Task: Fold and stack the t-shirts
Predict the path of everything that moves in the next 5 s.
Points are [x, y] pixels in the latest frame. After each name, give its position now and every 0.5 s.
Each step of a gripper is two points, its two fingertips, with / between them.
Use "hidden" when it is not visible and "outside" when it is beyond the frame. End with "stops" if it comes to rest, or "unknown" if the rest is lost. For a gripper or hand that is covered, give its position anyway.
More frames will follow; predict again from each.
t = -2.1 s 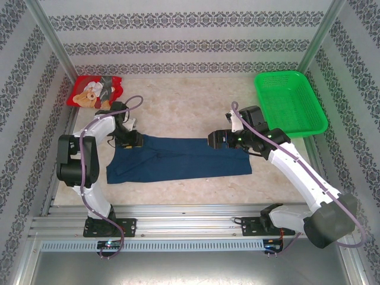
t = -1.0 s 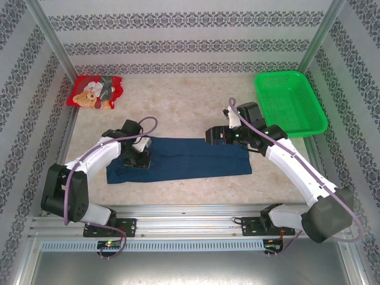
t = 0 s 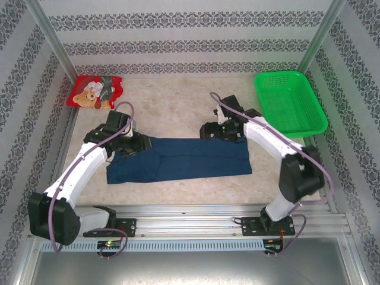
navy t-shirt with cartoon print: [176, 158] [178, 152] [188, 141] [180, 138] [180, 138] [180, 138] [180, 138] [180, 138] [180, 138] [180, 136] [180, 132]
robot's left gripper: [141, 150]/[149, 146] [137, 152]/[141, 149] [158, 106]/[161, 104] [171, 95]/[175, 89] [145, 76]/[154, 66] [142, 191]/[152, 184] [150, 196]/[158, 189] [154, 199]/[161, 192] [158, 194]/[164, 190] [167, 175]/[167, 175] [160, 177]/[161, 177]
robot's right gripper: [203, 136]/[221, 137] [210, 148]/[221, 150] [199, 158]/[211, 163] [178, 162]/[189, 170] [190, 164]/[205, 171] [193, 189]/[205, 193] [191, 190]/[201, 194] [191, 191]/[201, 195] [194, 193]/[200, 195] [188, 193]/[188, 193] [193, 175]/[194, 175]

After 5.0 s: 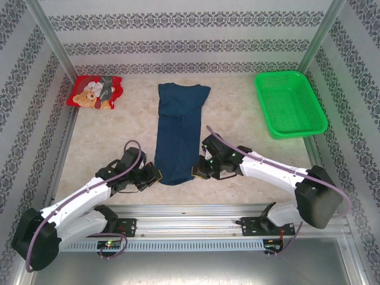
navy t-shirt with cartoon print: [180, 132] [180, 123] [180, 119] [180, 118] [180, 117] [180, 117] [180, 117] [180, 117] [180, 118] [181, 119] [181, 141]
robot's left gripper: [160, 177]/[161, 177] [161, 145]/[161, 144] [161, 127]/[161, 127] [166, 122]/[166, 122] [167, 118]/[167, 117] [159, 109]/[165, 99] [151, 141]/[159, 132] [154, 147]/[161, 139] [156, 148]/[161, 142] [162, 148]/[162, 148] [156, 168]/[156, 168]
robot's right gripper: [193, 174]/[194, 175] [195, 147]/[195, 147] [197, 130]/[197, 130] [199, 128]/[199, 128] [199, 123]/[199, 123] [198, 111]/[206, 116] [191, 144]/[199, 148] [188, 147]/[196, 152] [191, 143]/[196, 147] [197, 147]/[198, 147] [196, 169]/[196, 169]

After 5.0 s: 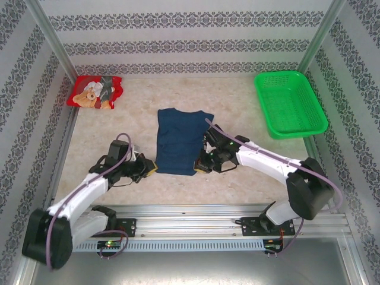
navy t-shirt with cartoon print: [181, 141] [180, 138] [182, 137] [183, 135] [183, 134] [184, 133] [184, 133] [184, 133] [184, 133] [188, 131] [188, 125]
robot's left gripper: [156, 168]/[156, 168] [153, 156]/[153, 156] [158, 131]/[159, 131] [159, 122]/[159, 121] [161, 120]/[163, 117] [145, 110]/[156, 98] [153, 152]/[165, 141] [156, 148]/[167, 137] [157, 148]/[167, 138] [170, 140]/[176, 137] [173, 124]/[174, 124]
robot's right gripper: [196, 169]/[197, 169] [197, 151]/[197, 152] [200, 135]/[201, 135] [200, 124]/[200, 125] [200, 121]/[204, 124] [209, 97]/[222, 103] [195, 120]/[200, 123] [189, 111]/[192, 113] [191, 99]/[195, 103] [201, 101]/[205, 105] [217, 114]/[228, 122]

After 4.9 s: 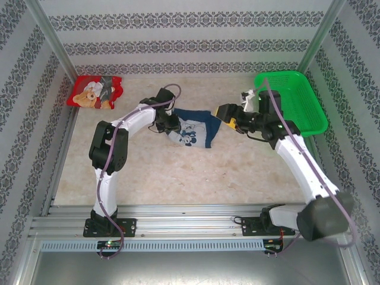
navy t-shirt with cartoon print: [194, 128] [166, 114] [151, 107] [136, 99] [119, 90] [109, 87] [104, 90] stops
robot's left gripper: [175, 129]/[176, 129] [156, 106]/[158, 106] [140, 95]/[142, 95] [126, 86]/[127, 87] [105, 81]/[106, 82] [93, 78]/[94, 79] [83, 81]/[88, 82] [63, 71]/[82, 67] [92, 68]/[115, 68] [109, 149]/[130, 149] [113, 138]/[133, 138]
robot's right gripper: [214, 114]/[224, 121] [222, 127]/[232, 132] [216, 131]/[228, 137] [212, 126]/[224, 133] [207, 117]/[220, 125] [203, 111]/[216, 121] [198, 110]/[210, 120] [194, 109]/[207, 118] [254, 118]/[272, 125] [261, 145]/[281, 151] [249, 136]/[269, 138]

